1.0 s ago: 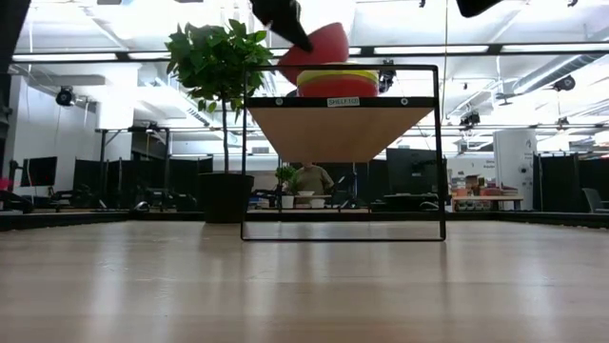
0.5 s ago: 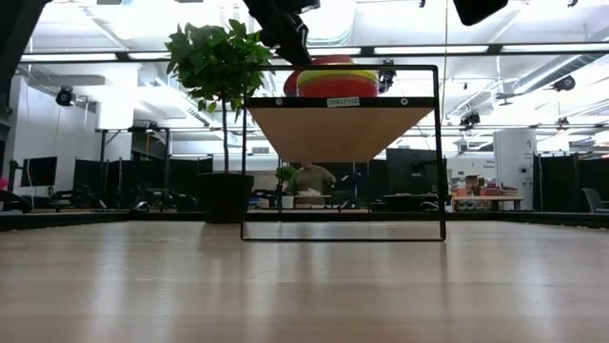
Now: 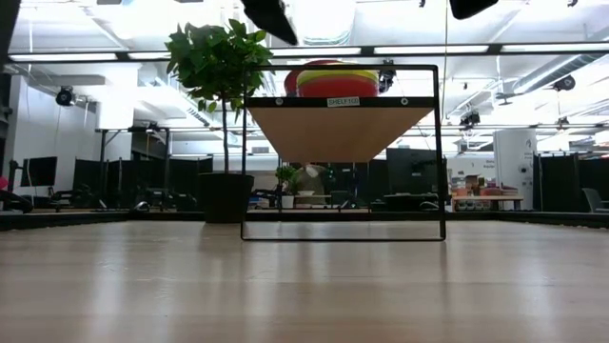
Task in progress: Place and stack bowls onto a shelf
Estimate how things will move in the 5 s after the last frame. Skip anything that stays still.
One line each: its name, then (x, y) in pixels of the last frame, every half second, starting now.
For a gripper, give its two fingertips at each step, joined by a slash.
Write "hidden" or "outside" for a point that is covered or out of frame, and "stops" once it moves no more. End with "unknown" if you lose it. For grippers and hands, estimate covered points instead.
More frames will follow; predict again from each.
red bowl: (319, 83) (319, 83) (319, 89) (320, 95) stops
robot's left gripper: (294, 43)/(293, 40) (324, 50)/(326, 49) (322, 33)/(323, 31) outside outside (126, 19)/(120, 14) (140, 55)/(137, 52) (152, 86)/(151, 84) (153, 88)/(152, 86) (154, 100)/(153, 99) (155, 113)/(154, 111)
robot's right gripper: outside outside outside outside (426, 20)/(417, 26) (423, 48)/(416, 52) (445, 53)/(439, 56) (452, 52)/(447, 55) (454, 65)/(448, 68) (467, 65)/(462, 69) (497, 29)/(490, 33)

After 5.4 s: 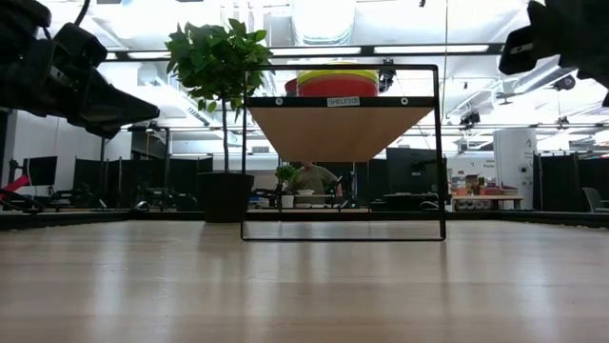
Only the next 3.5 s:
robot's right gripper: (533, 11)/(522, 16) (544, 15)/(531, 20) (518, 47)/(508, 53) stops

